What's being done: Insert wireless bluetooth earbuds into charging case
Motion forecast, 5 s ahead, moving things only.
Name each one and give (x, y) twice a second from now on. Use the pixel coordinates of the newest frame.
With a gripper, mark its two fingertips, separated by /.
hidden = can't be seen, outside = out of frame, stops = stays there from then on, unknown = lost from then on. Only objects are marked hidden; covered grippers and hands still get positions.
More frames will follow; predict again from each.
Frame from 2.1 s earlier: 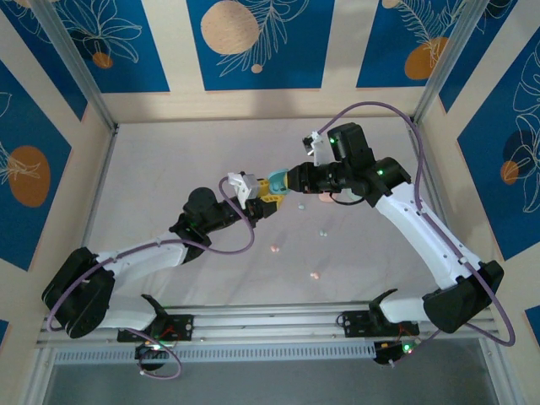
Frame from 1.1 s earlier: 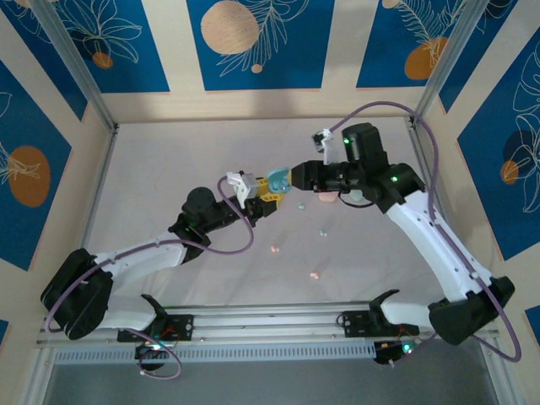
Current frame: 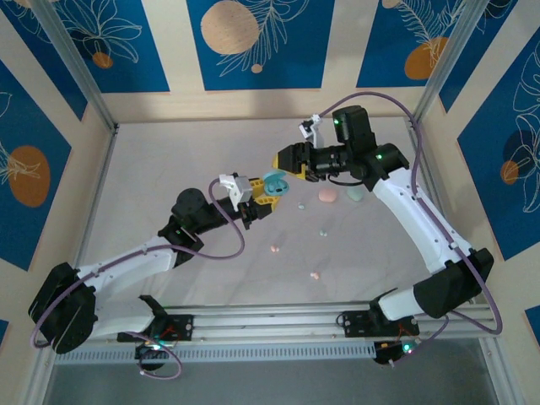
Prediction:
blue earbud charging case: (276, 183) (277, 186) (276, 186) (276, 183) (282, 180) (274, 191) (269, 189) (263, 187) stops
robot's left gripper: (273, 185)/(278, 194) (273, 185)/(278, 193) (274, 184)/(279, 193) (272, 180)/(279, 193) (238, 177)/(261, 197) (188, 199)/(220, 202) (187, 196)/(219, 199) (191, 193)/(222, 197) (199, 189)/(229, 193) (211, 188)/(240, 193) (225, 192)/(252, 197)
robot's right gripper: (277, 160)/(288, 166) (282, 175)/(291, 182) (278, 178)/(282, 186) (277, 179)/(280, 183) (291, 174)/(294, 179) (275, 181)/(279, 185) (264, 180)/(269, 184) (269, 181)/(281, 189) (339, 167)/(352, 175) (327, 173)/(339, 179) (321, 190)/(335, 195)

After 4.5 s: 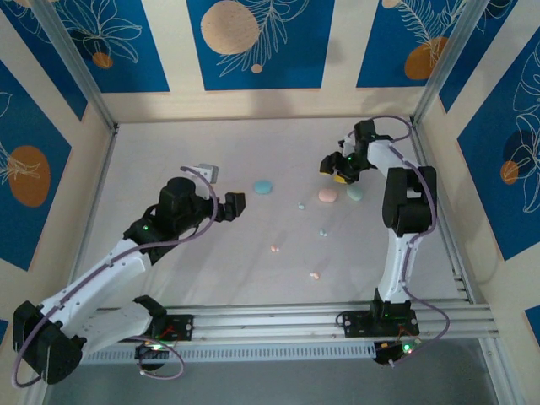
pink earbud charging case: (327, 195) (325, 199) (324, 203) (324, 203) (324, 203) (311, 194) (292, 183) (287, 186) hidden (279, 185) (281, 183)
robot's left gripper: (211, 188)/(240, 193) (225, 192)/(252, 197) (227, 192)/(253, 197) (227, 192)/(253, 197) (227, 192)/(253, 198) (228, 189)/(253, 194) (252, 178)/(267, 181) (268, 182)/(282, 186) (277, 184)/(283, 185) (275, 178)/(278, 178) (277, 175)/(280, 174)
robot's right gripper: (327, 173)/(340, 179) (321, 190)/(334, 194) (320, 199)/(337, 201) (322, 202)/(336, 201) (323, 205)/(336, 204) (313, 183)/(324, 181) (286, 189)/(294, 180) (282, 191)/(288, 181) (279, 193)/(286, 182) (287, 191)/(299, 175) (283, 187)/(293, 169)

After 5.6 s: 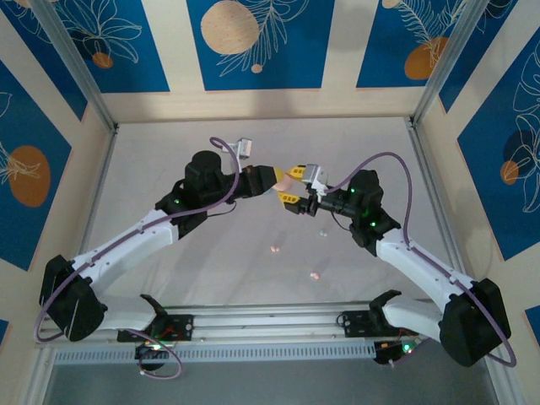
pink earbud charging case: (282, 182) (282, 181) (283, 178) (280, 186) (276, 189) (276, 191) (276, 192) (277, 193) (278, 192) (275, 189) (272, 182)
robot's left gripper: (278, 175)/(281, 174) (278, 175)/(281, 174) (251, 171)/(268, 186) (264, 184)/(273, 203) (271, 187)/(277, 202) (272, 189)/(277, 202) (273, 189)/(277, 202) (274, 190)/(277, 200) (275, 193)/(278, 203) (272, 188)/(276, 197) (267, 179)/(272, 189)
robot's right gripper: (282, 185)/(292, 168) (285, 182)/(291, 171) (287, 179)/(290, 169) (283, 189)/(284, 180) (281, 192)/(281, 183) (280, 193)/(281, 183) (280, 194)/(280, 185) (281, 194)/(281, 181) (283, 176)/(287, 164) (285, 166)/(293, 157) (298, 159)/(307, 152)

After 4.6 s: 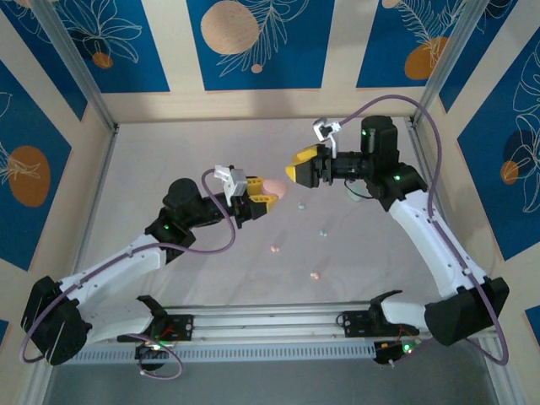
pink earbud charging case: (274, 188) (271, 181) (271, 176) (269, 174) stops
robot's left gripper: (271, 186)/(275, 195) (266, 178)/(271, 187) (266, 173)/(272, 183) (265, 171)/(271, 180) (264, 169)/(271, 181) stops
robot's right gripper: (289, 162)/(298, 154) (293, 155)/(302, 153) (267, 162)/(270, 171) stops

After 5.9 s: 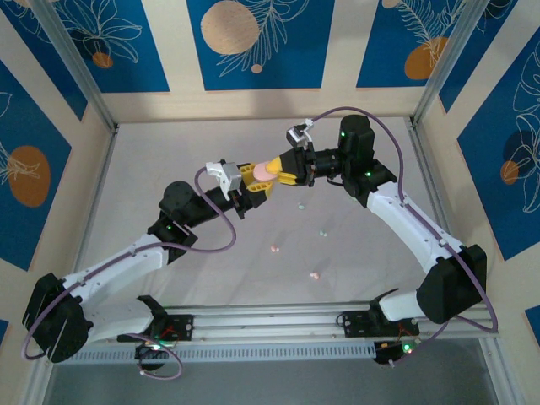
pink earbud charging case: (266, 172) (266, 173) (266, 173) (266, 173) (267, 173) (269, 174) (269, 175) (270, 174) (271, 173) (266, 171) (254, 169)
robot's left gripper: (265, 169)/(271, 180) (264, 168)/(273, 181) (264, 167)/(273, 181) (265, 169)/(272, 180) (267, 171)/(272, 181) (267, 173)/(273, 182) (270, 175)/(274, 184) (270, 174)/(274, 182) (273, 179)/(277, 188) (265, 175)/(270, 183) (257, 174)/(262, 183)
robot's right gripper: (268, 163)/(268, 167) (268, 165)/(268, 169) (268, 164)/(268, 168) (268, 164)/(268, 168) (268, 164)/(269, 171) (284, 166)/(291, 163) (281, 178)/(293, 166) (281, 172)/(292, 162) (281, 160)/(294, 155) (313, 147)/(325, 147) (313, 196)/(321, 201)

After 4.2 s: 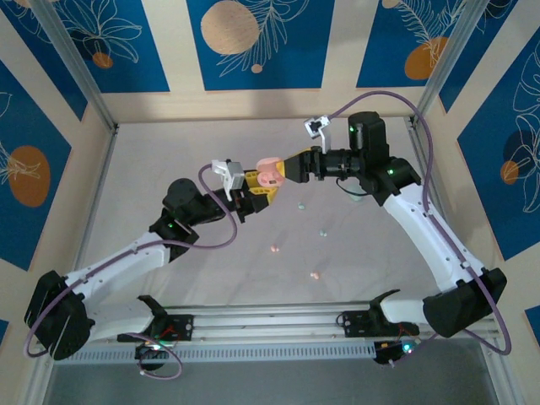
pink earbud charging case: (271, 172) (262, 170) (249, 169) (240, 170) (241, 170) stops
pink earbud: (275, 249) (275, 249) (275, 249) (275, 249) (275, 249) (275, 248) (275, 243) (276, 238) (277, 208) (278, 202) (276, 197)
robot's left gripper: (271, 178)/(276, 186) (263, 175)/(268, 184) (250, 172)/(256, 180) (240, 173)/(247, 182) (241, 174)/(248, 183) stops
robot's right gripper: (281, 159)/(294, 156) (332, 155)/(340, 159) (294, 220)/(302, 222) (277, 238)/(287, 237) (274, 244)/(283, 240) (275, 245)/(282, 242) (276, 244)/(282, 242) (277, 238)/(281, 237) (276, 202)/(278, 204) (275, 193)/(276, 195) (275, 186)/(276, 190)

